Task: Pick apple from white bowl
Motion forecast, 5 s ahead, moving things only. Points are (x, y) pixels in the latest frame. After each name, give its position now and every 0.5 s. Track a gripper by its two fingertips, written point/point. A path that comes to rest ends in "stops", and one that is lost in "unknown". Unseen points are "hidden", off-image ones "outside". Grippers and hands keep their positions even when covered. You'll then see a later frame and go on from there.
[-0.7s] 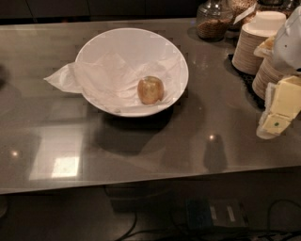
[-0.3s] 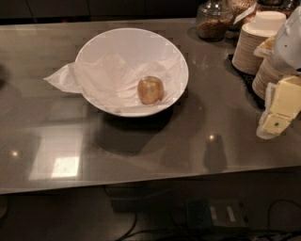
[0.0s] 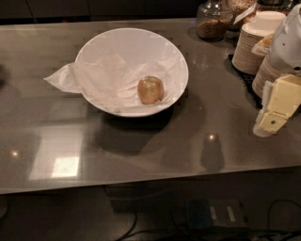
robot gripper: (261, 132)/(253, 51) (231, 119)/(225, 40) (211, 110)/(205, 33) (197, 103)/(189, 28) (183, 99)/(178, 26) (169, 95)/(169, 25) (161, 95)/(163, 30) (157, 96)/(159, 39) (152, 96)/(154, 48) (149, 100)/(151, 58) (147, 104)/(150, 64)

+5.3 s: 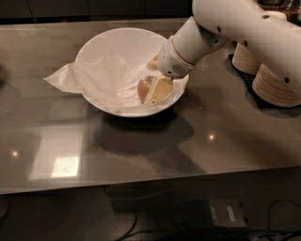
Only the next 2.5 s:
red-yellow apple: (150, 90) (150, 90) (150, 90) (150, 89) (150, 89) (154, 81)
robot gripper: (147, 104)/(148, 66) (146, 105)/(148, 69) (144, 104)/(145, 76) (142, 102)/(144, 77) (142, 102)/(143, 77) (147, 94)/(146, 68)

